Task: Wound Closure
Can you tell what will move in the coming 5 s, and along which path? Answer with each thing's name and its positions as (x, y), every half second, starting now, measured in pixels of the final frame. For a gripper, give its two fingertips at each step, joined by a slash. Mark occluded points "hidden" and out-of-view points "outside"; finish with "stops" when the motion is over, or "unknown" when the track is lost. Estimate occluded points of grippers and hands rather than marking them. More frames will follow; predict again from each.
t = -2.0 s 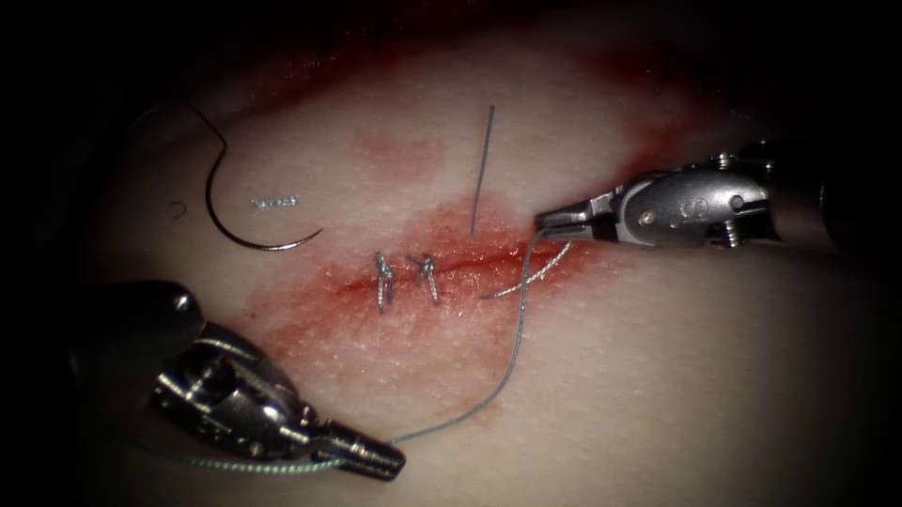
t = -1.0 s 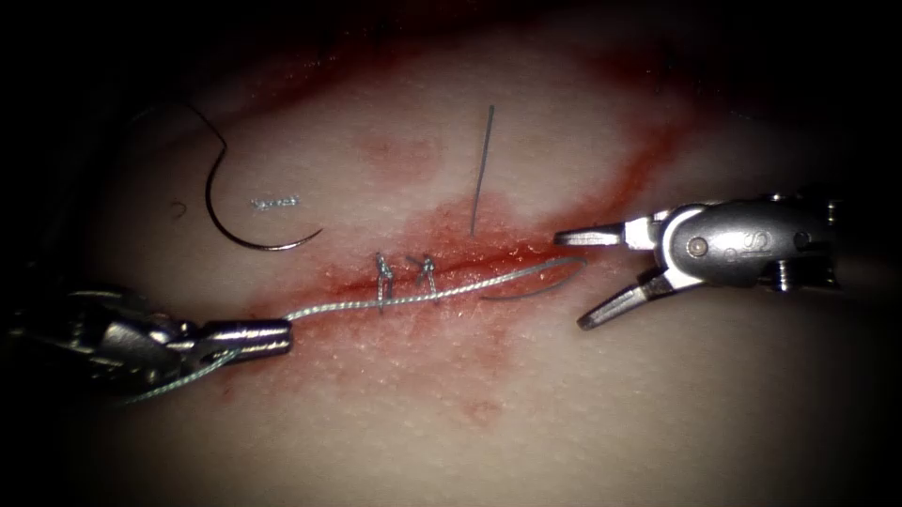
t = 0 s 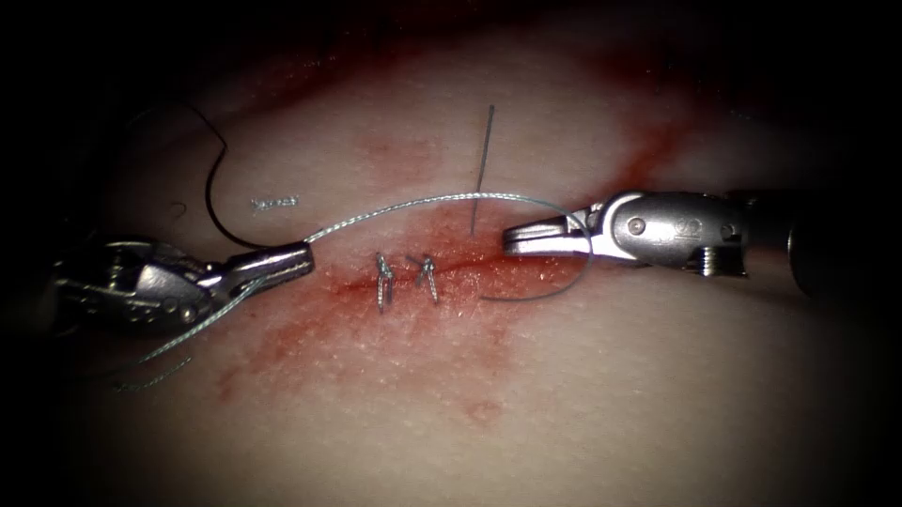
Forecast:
long green suture thread: (345, 224) (385, 239) (416, 321) (388, 299) (359, 276) (352, 249) (352, 246) (364, 273) (376, 289) (388, 298) (374, 286)
left gripper: (309, 249)/(313, 265) (390, 245)/(395, 261) (459, 284)/(464, 297) (450, 250)/(453, 265) (440, 215)/(443, 232) (458, 184)/(461, 200) (451, 193)/(452, 207) (442, 232)/(443, 246) (457, 248)/(458, 262) (487, 248)/(489, 262) (492, 225)/(493, 239)
right gripper: (505, 235)/(506, 249) (459, 239)/(461, 255) (435, 227)/(437, 241) (439, 223)/(442, 268) (443, 220)/(447, 296) (420, 279)/(444, 352) (414, 256)/(437, 334) (434, 218)/(452, 294) (458, 191)/(465, 254) (486, 172)/(477, 215) (489, 156)/(474, 192)

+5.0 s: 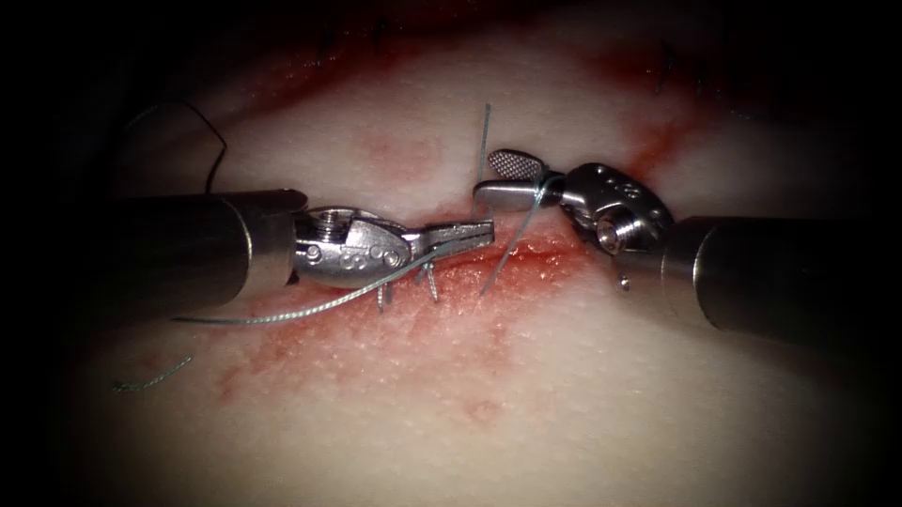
long green suture thread: (374, 286) (359, 275) (350, 273) (326, 198) (325, 106) (328, 89) (338, 113) (338, 113) (338, 127) stops
left gripper: (492, 225)/(493, 239) (486, 210)/(488, 224) (465, 213)/(467, 227) (435, 139)/(436, 153) (427, 48)/(428, 59) outside outside outside outside outside outside
right gripper: (489, 156)/(474, 192) (454, 144)/(430, 180) (444, 162)/(440, 169) (461, 223)/(456, 231) (482, 248)/(476, 258) (485, 268)/(478, 281) (475, 286)/(468, 300) (464, 331)/(457, 344) (459, 368)/(454, 380) (452, 379)/(447, 392) (452, 384)/(447, 399)

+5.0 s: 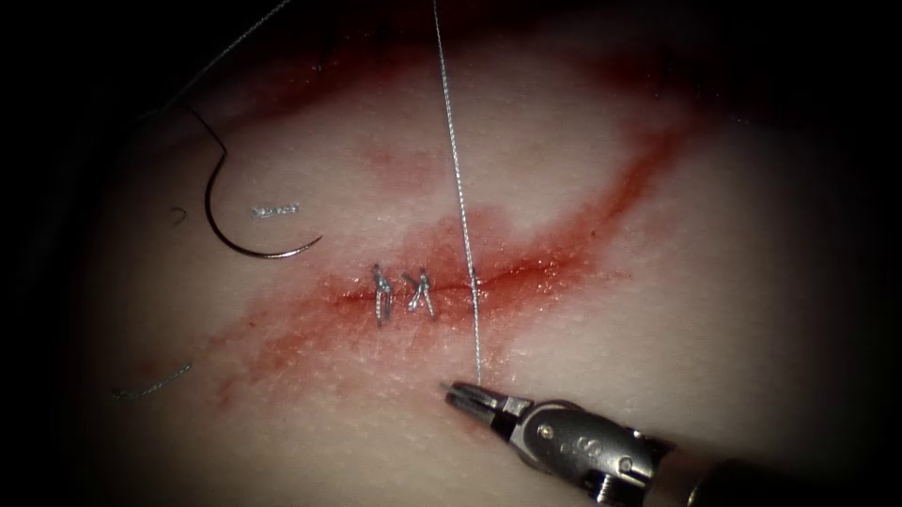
long green suture thread: (338, 132) (338, 132) (342, 105) (332, 173) (320, 267) (319, 301) (322, 320) (329, 323) (341, 302) (352, 282) (355, 292)
left gripper: outside outside (458, 0)/(459, 7) (437, 98)/(439, 110) (410, 221)/(413, 239) (410, 262)/(412, 281) (417, 284)/(418, 301) (433, 287)/(433, 302) (462, 261)/(462, 276) (490, 235)/(490, 249) (489, 250)/(489, 265)
right gripper: (452, 384)/(447, 399) (457, 388)/(450, 401) (469, 331)/(448, 392) (456, 304)/(441, 352) (435, 288)/(434, 305) (398, 251)/(401, 263) (356, 208)/(361, 223) (360, 207)/(369, 223) (431, 266)/(448, 286) (502, 325)/(527, 348) (494, 358)/(554, 394)

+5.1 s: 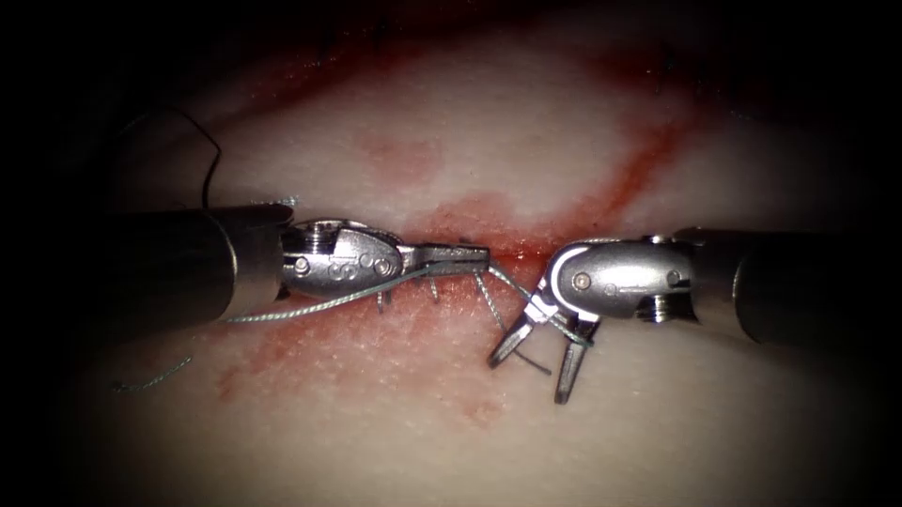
long green suture thread: (355, 294) (345, 342) (331, 420) (302, 406) (296, 393) (296, 389) (296, 387) (303, 380) (321, 361) (312, 236) (315, 162)
curved suture needle: (234, 218) (234, 218) (233, 218) (229, 213) (245, 192) (262, 182) (273, 200) stops
small pale suture scrap: (275, 203) (275, 203) (275, 203) (275, 203) (275, 199) (282, 194) (299, 197) (296, 196) (296, 196) hidden (296, 196)
left gripper: (489, 253)/(489, 268) (476, 299)/(475, 311) (465, 420)/(464, 434) outside outside outside outside outside (498, 305)/(495, 330) (488, 208)/(482, 233) (467, 146)/(461, 168)
right gripper: (492, 365)/(560, 403) (496, 369)/(507, 379) (486, 318)/(499, 328) (467, 261)/(478, 271) (450, 208)/(459, 220) (441, 188)/(451, 201) (433, 183)/(441, 196) (464, 108)/(490, 179) (521, 147)/(529, 216) (398, 211)/(399, 233) (347, 252)/(349, 266)

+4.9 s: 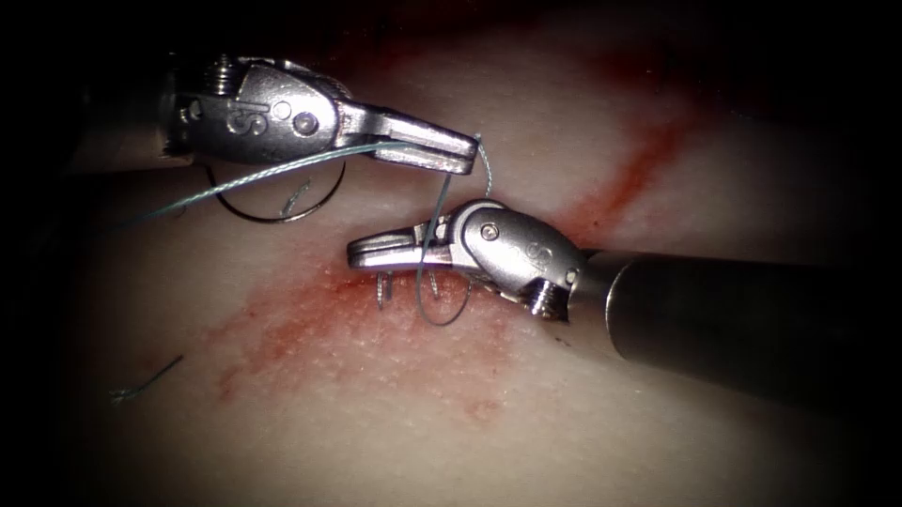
long green suture thread: (317, 162) (312, 184) (317, 235) (345, 304) (345, 311) (345, 304) (345, 302) (331, 286) (299, 190) (310, 101) (313, 113)
left gripper: (476, 145)/(469, 168) (444, 161)/(440, 180) (431, 197)/(428, 213) (492, 255)/(489, 268) (496, 258)/(493, 270) (503, 242)/(500, 256) (500, 239)/(498, 253) (468, 230)/(467, 244) (407, 139)/(406, 154) (426, 44)/(426, 56) outside
right gripper: (348, 249)/(350, 263) (365, 239)/(368, 255) (417, 196)/(417, 211) (443, 197)/(443, 211) (476, 159)/(457, 186) (494, 146)/(455, 176) (475, 151)/(459, 166) (469, 149)/(465, 158) (475, 182)/(469, 192) (467, 261)/(461, 270) (464, 291)/(458, 302)

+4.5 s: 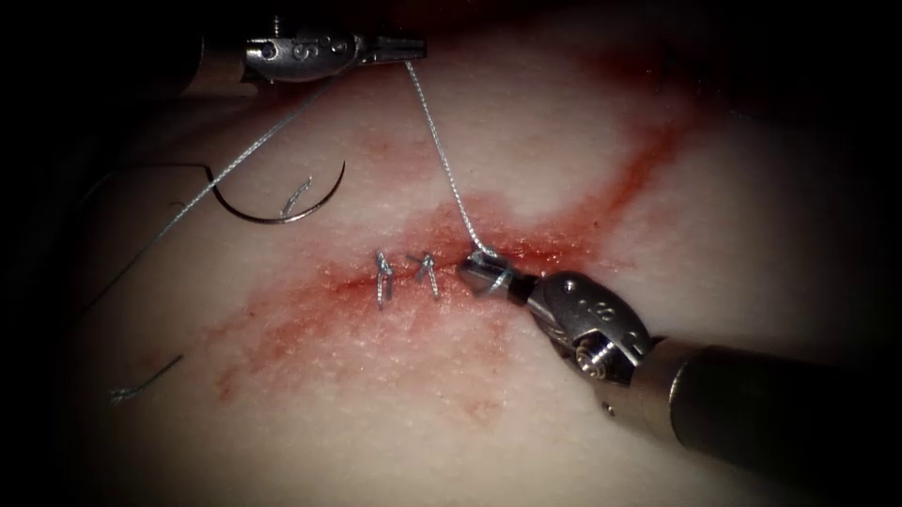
long green suture thread: (310, 101) (313, 113) (317, 124) (317, 127) (313, 124) (317, 120) (317, 124) (317, 124) (324, 120) (327, 120) (333, 118)
right gripper: (467, 261)/(461, 270) (464, 291)/(458, 302) (461, 322)/(454, 333) (458, 338)/(451, 349) (458, 337)/(451, 348) (464, 320)/(458, 332) (483, 306)/(460, 372) (498, 223)/(472, 284) (454, 180)/(428, 235) (413, 175)/(386, 232) (414, 179)/(388, 233)

